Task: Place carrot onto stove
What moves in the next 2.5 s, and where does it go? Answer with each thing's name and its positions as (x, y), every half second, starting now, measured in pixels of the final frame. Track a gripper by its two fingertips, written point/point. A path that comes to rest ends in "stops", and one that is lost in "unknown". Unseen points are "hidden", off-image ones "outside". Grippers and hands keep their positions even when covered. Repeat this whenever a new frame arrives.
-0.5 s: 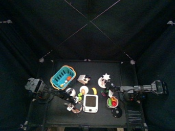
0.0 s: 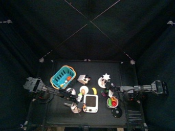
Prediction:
orange toy carrot: (84, 107) (87, 105) (89, 103) (91, 102) (92, 102) hidden
left gripper: (86, 106)/(82, 109) (88, 104)/(84, 107) (91, 102)/(87, 105) (93, 101)/(89, 103) stops

